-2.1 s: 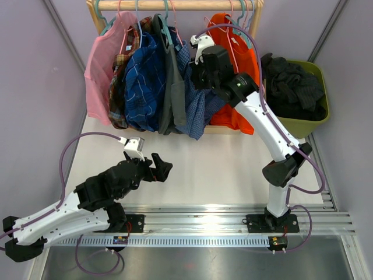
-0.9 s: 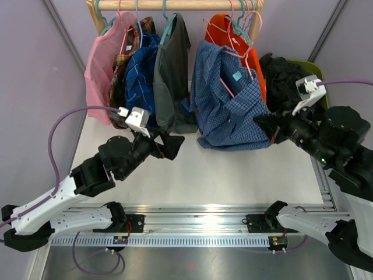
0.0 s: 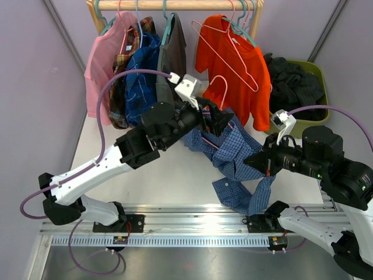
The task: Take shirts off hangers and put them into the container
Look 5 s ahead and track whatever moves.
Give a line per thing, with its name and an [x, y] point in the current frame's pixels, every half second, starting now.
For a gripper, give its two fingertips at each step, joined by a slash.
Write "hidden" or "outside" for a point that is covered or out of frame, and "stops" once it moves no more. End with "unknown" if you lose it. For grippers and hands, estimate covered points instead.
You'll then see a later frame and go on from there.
blue checked shirt: [232, 156] [232, 156] [231, 157] [228, 152] [221, 145] [216, 144] [212, 137] [208, 133] [213, 152] [219, 169] [217, 170]
pink wire hanger: [217, 121] [216, 119] [215, 117] [209, 107] [199, 100] [189, 100] [175, 93] [159, 87] [188, 122] [218, 156] [209, 151]
robot's left gripper: [211, 101]/[233, 112] [223, 107]/[226, 108] [226, 106]/[226, 106] [217, 90]/[217, 91] [209, 77]/[210, 78] [195, 85]/[196, 85] [174, 75]/[174, 75] [135, 68]/[136, 68] [181, 91]/[182, 91] [211, 127]/[212, 127] [206, 125]/[207, 125]
robot's right gripper: [245, 159]/[245, 159] [243, 159]/[243, 159] [240, 163]/[248, 157] [242, 171]/[257, 159] [249, 169]/[253, 166] [254, 162]/[254, 162] [264, 154]/[264, 154] [287, 145]/[287, 145] [278, 149]/[278, 149] [257, 143]/[281, 138] [249, 150]/[268, 139]

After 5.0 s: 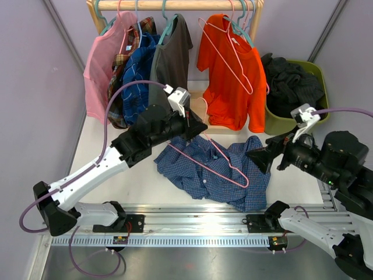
pink wire hanger: [209, 150] [211, 150] [211, 148] [217, 140] [224, 112] [212, 74] [207, 48] [214, 48] stops
robot's left gripper: [207, 125]/[207, 126] [215, 123]/[215, 123] [215, 122]/[216, 122] [204, 114]/[220, 124] [170, 124]/[185, 137] [166, 144]/[181, 153] [166, 149]/[181, 157] [166, 149]/[181, 157] [166, 149]/[182, 156] [170, 155]/[188, 160] [169, 162]/[187, 166]
robot's right gripper: [246, 151]/[265, 140] [225, 160]/[236, 153] [228, 157]/[228, 157] [233, 152]/[233, 152] [232, 122]/[232, 122] [214, 74]/[214, 74] [215, 60]/[215, 60] [219, 60]/[219, 60] [221, 114]/[246, 108] [232, 160]/[254, 161] [232, 167]/[252, 173]

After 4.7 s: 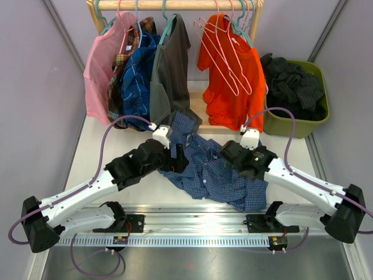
blue checked shirt: [217, 168] [214, 167] [210, 166] [206, 165] [215, 168] [223, 171] [227, 172] [225, 167] [226, 169] [226, 167] [253, 151]
robot's left gripper: [169, 158]/[188, 161] [169, 164]/[187, 167] [162, 165]/[179, 166] [151, 158]/[151, 158] [164, 159]/[164, 159] [205, 166]/[205, 166] [209, 174]/[209, 174] [209, 180]/[209, 180] [206, 179]/[206, 179] [194, 167]/[194, 167] [139, 134]/[156, 134]
robot's right gripper: [232, 161]/[254, 164] [229, 165]/[248, 172] [217, 165]/[234, 172] [219, 166]/[236, 173] [219, 168]/[237, 174] [210, 170]/[227, 174] [210, 166]/[227, 171] [203, 161]/[216, 165] [221, 161]/[221, 161] [228, 155]/[228, 155] [278, 131]/[278, 131]

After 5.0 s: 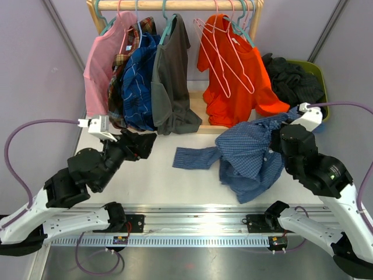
blue checked shirt: [251, 153] [286, 125] [307, 88] [312, 60] [316, 54] [309, 68] [300, 85] [298, 89] [301, 94] stops
green plastic bin: [296, 98] [296, 98] [296, 98] [296, 98] [296, 98] [296, 98] [296, 98] [297, 99] [297, 106] stops
robot's left gripper: [140, 134]/[157, 134] [145, 142]/[164, 144] [151, 149]/[169, 152] [150, 150]/[167, 152] [151, 152]/[168, 153] [153, 156]/[170, 156] [158, 157]/[174, 158] [160, 160]/[176, 161] [162, 160]/[177, 161] [160, 159]/[178, 161] [153, 154]/[172, 157]
robot's right gripper: [276, 132]/[276, 132] [305, 96]/[305, 96] [340, 35]/[340, 35] outside outside [315, 42]/[315, 42] [290, 83]/[290, 83] [285, 90]/[285, 90] [282, 78]/[296, 89] [295, 41]/[311, 52] [239, 74]/[256, 65]

